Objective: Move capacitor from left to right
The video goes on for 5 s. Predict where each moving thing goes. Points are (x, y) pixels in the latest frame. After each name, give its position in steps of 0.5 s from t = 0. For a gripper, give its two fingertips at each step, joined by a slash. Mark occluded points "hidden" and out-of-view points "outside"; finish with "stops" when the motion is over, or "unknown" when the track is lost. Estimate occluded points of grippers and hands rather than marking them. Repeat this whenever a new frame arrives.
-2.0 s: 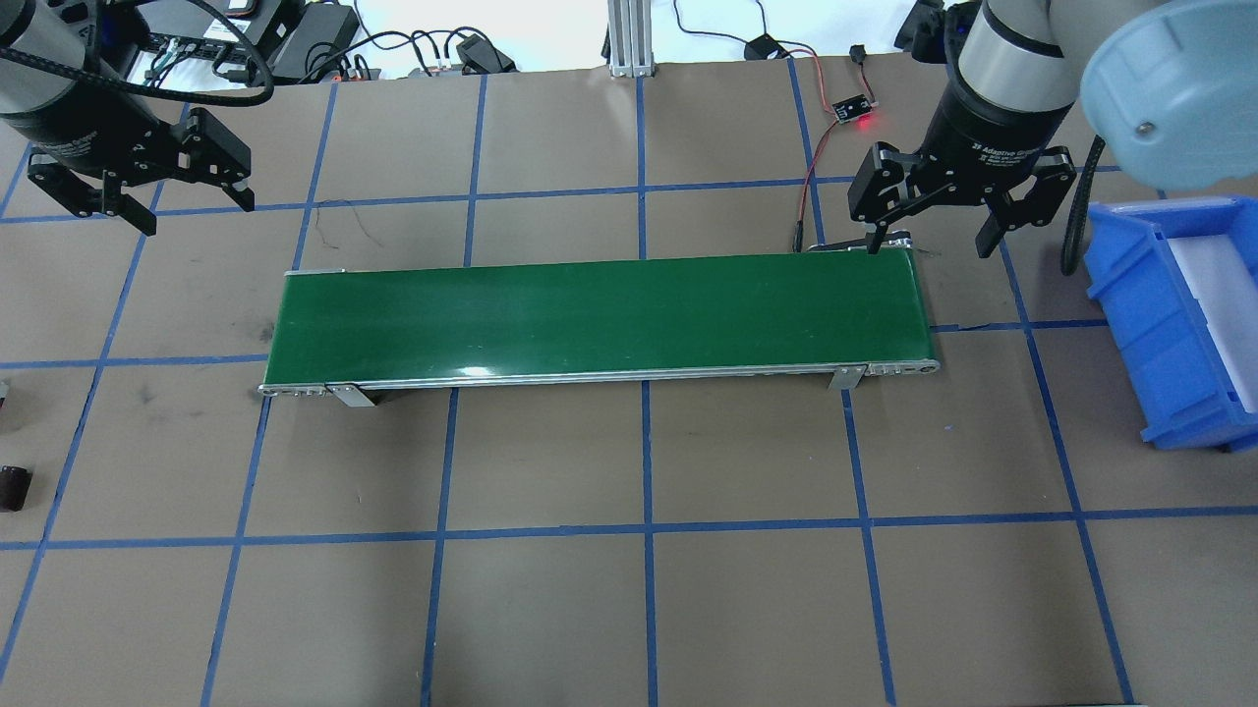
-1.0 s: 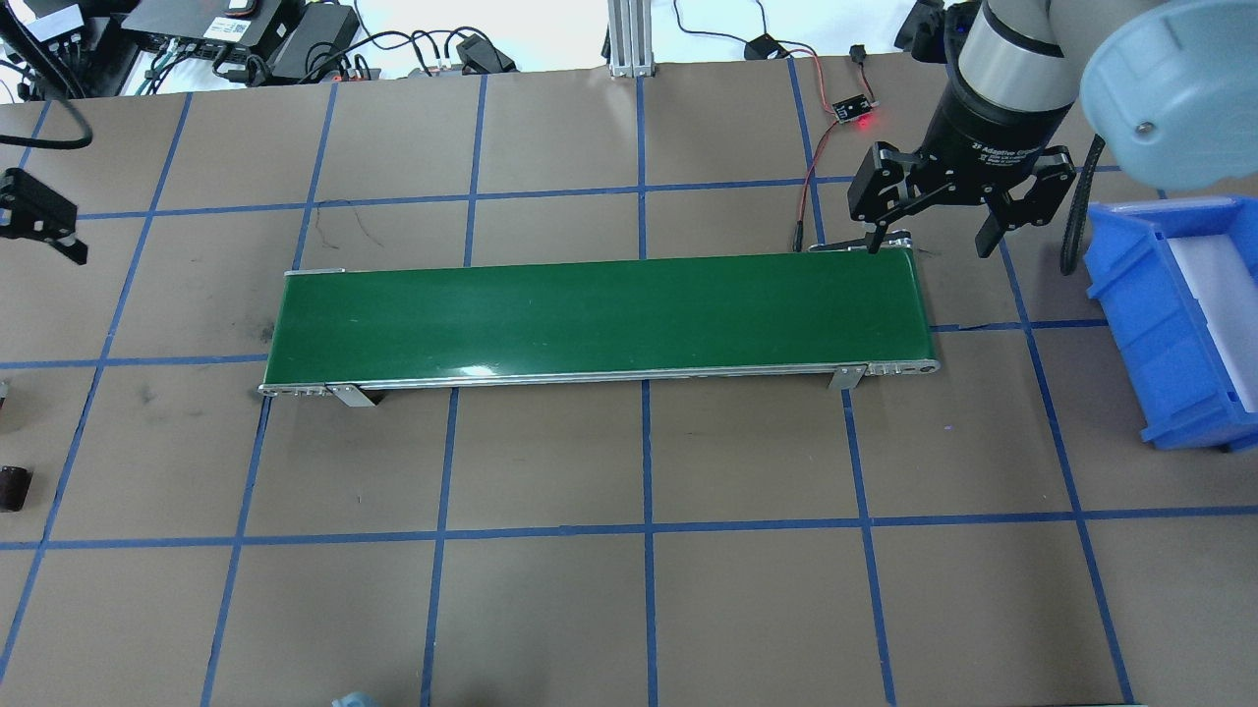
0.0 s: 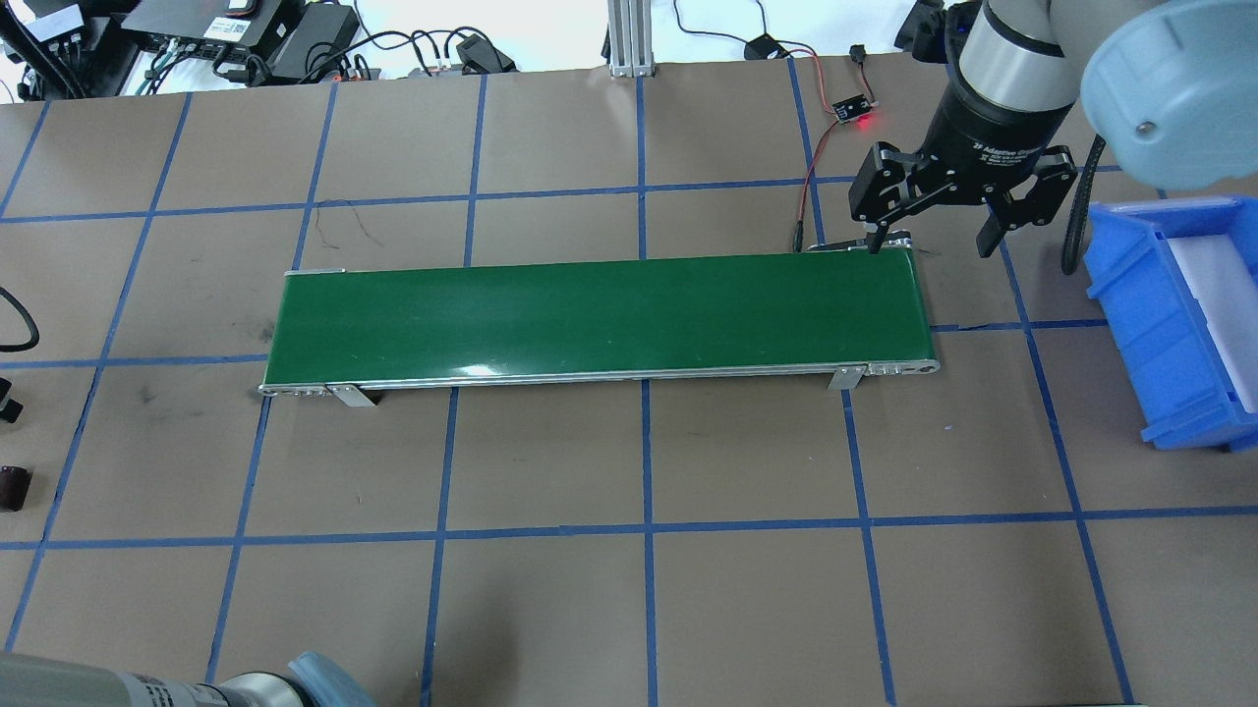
dark cylindrical capacitor: (12, 487) (12, 487) (12, 487) (12, 487) (12, 487) (12, 487) (6, 493) hidden (45, 395) (115, 380) (203, 366)
robot's left gripper: outside/(16, 415) outside/(6, 438) outside/(23, 453) outside/(39, 479) outside/(32, 496) outside/(23, 502) outside/(8, 508) outside outside/(12, 435) (112, 376)/(145, 377) (189, 373)/(222, 374)

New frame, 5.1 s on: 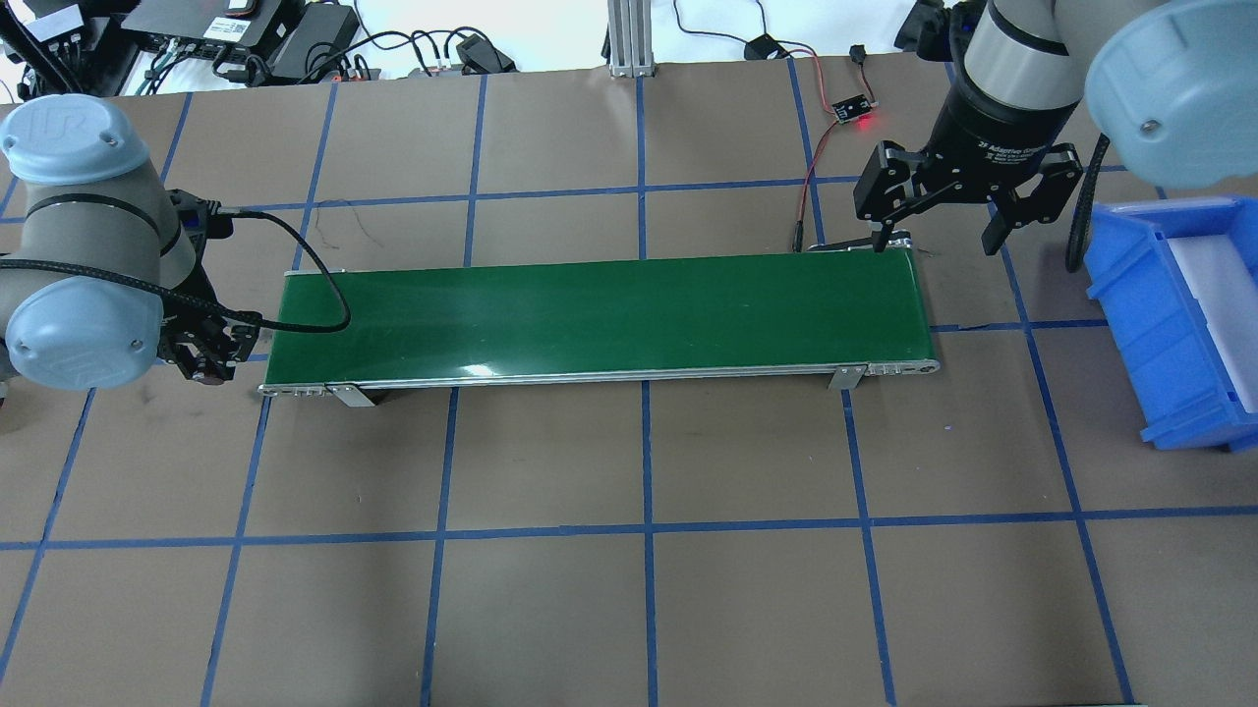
dark cylindrical capacitor: (212, 365) (264, 351) (299, 332) (322, 327) (336, 321) (342, 318) (347, 318) (370, 314) (400, 314) (431, 312) (464, 312)
robot's left gripper: (196, 373)/(229, 373) (254, 360)/(284, 358) (291, 338)/(321, 335) (307, 336)/(335, 335) (327, 323)/(354, 325) (330, 324)/(356, 326) (330, 327)/(360, 329) (308, 298)/(379, 298) (268, 225)/(350, 219) (223, 185)/(310, 176) (208, 174)/(297, 166)

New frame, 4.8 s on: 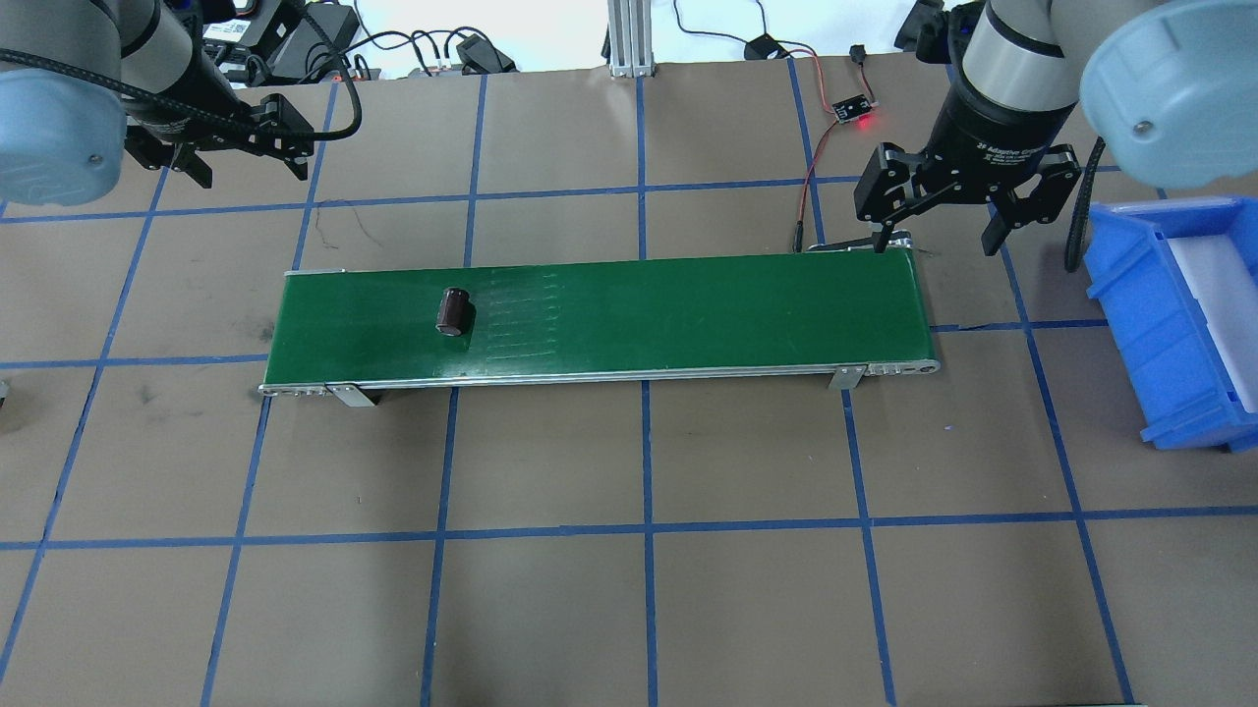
dark cylindrical capacitor: (454, 312) (484, 310) (517, 309) (549, 308) (581, 306) (613, 304) (647, 302) (682, 301) (715, 300) (748, 299) (781, 298)
robot's right gripper: (880, 245)/(982, 248) (870, 239)/(965, 238) (851, 262)/(938, 261) (842, 269)/(922, 277) (848, 272)/(922, 280) (838, 276)/(909, 284) (832, 281)/(901, 290) (811, 283)/(877, 296) stops

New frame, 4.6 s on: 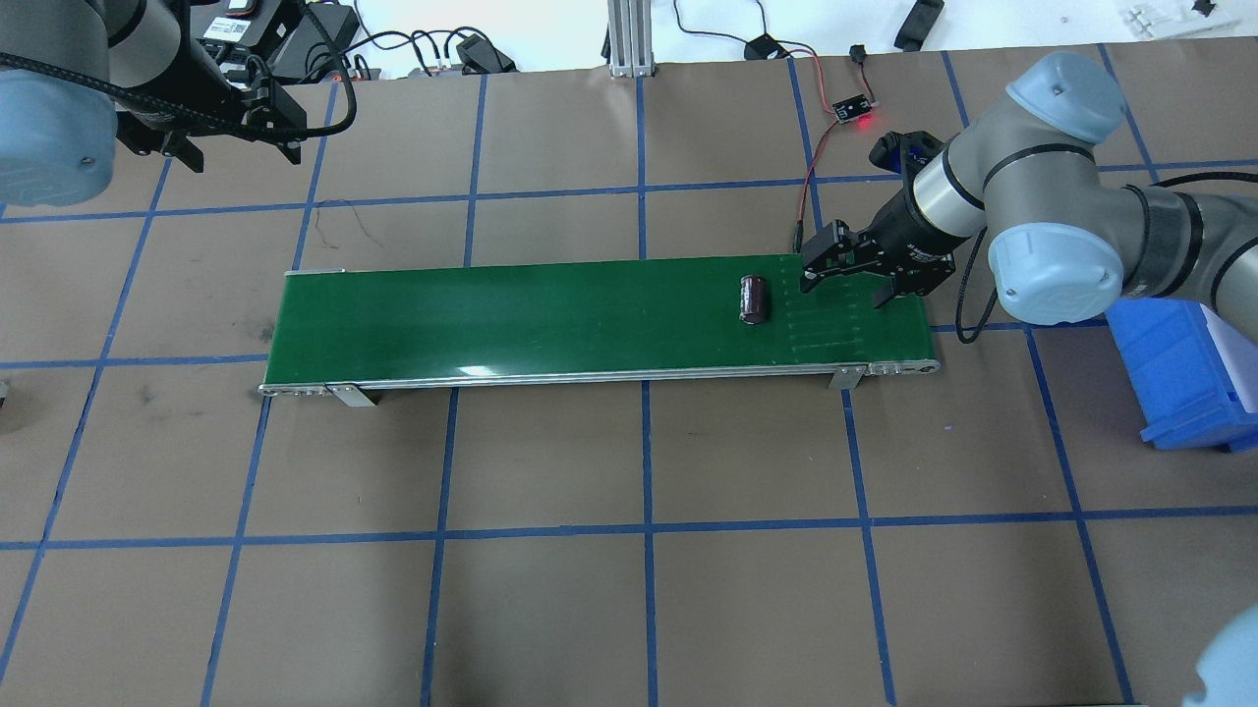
dark cylindrical capacitor: (753, 298) (786, 298) (820, 297) (851, 292) (880, 283) (947, 266) (1105, 246) (1206, 256) (1217, 271) (1227, 287) (1229, 302)
robot's left gripper: (204, 164)/(294, 156) (205, 164)/(294, 156) (204, 164)/(294, 156) (204, 164)/(293, 155) (204, 164)/(294, 156) (204, 164)/(294, 156) (207, 164)/(297, 155) (230, 168)/(316, 155) (251, 191)/(335, 175) stops
robot's right gripper: (806, 285)/(872, 300) (806, 290)/(871, 305) (805, 287)/(866, 301) (821, 292)/(864, 299) (839, 288)/(865, 292) (923, 264)/(953, 266) (1088, 238)/(1123, 237) (1213, 259)/(1248, 256) (1256, 279)/outside (1241, 291)/outside (1212, 300)/(1239, 297)

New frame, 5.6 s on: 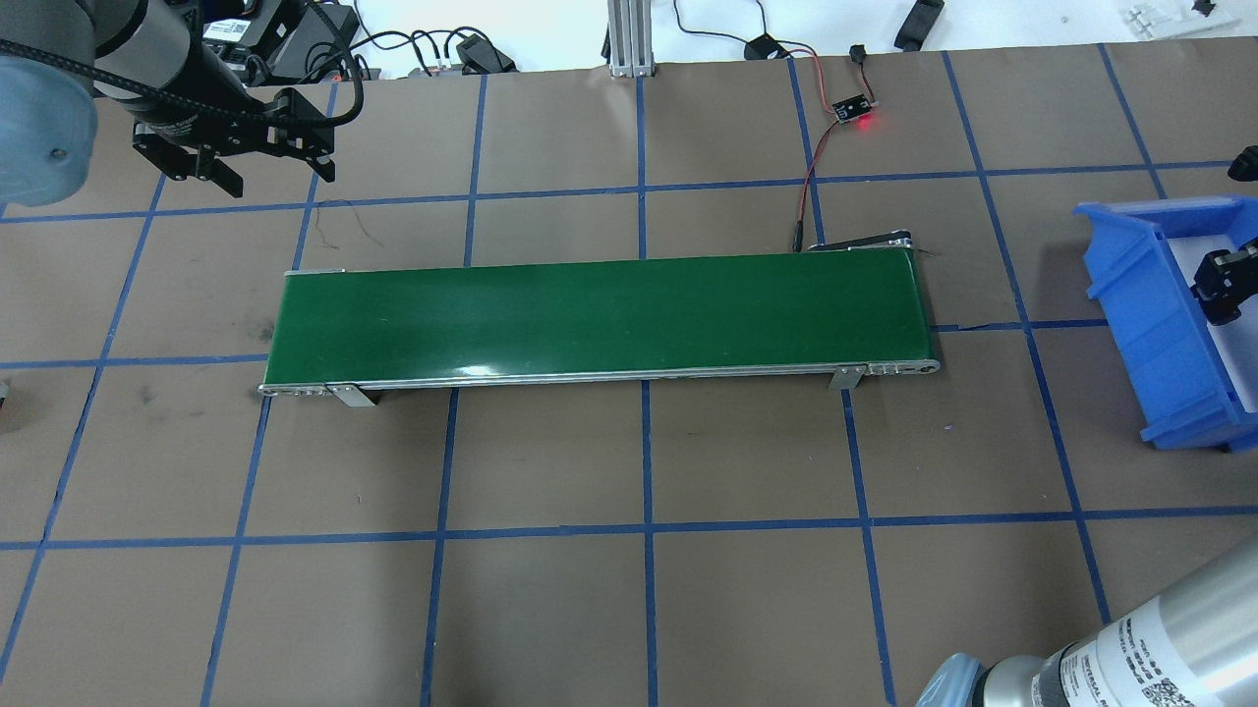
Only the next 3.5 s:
robot's right gripper: (1205, 304)/(1231, 301) (1185, 289)/(1238, 285) (1221, 266)/outside (1251, 239)/outside (1144, 208)/(1235, 206) (998, 201)/(1088, 199) (927, 203)/(1018, 201) (902, 205)/(994, 204)

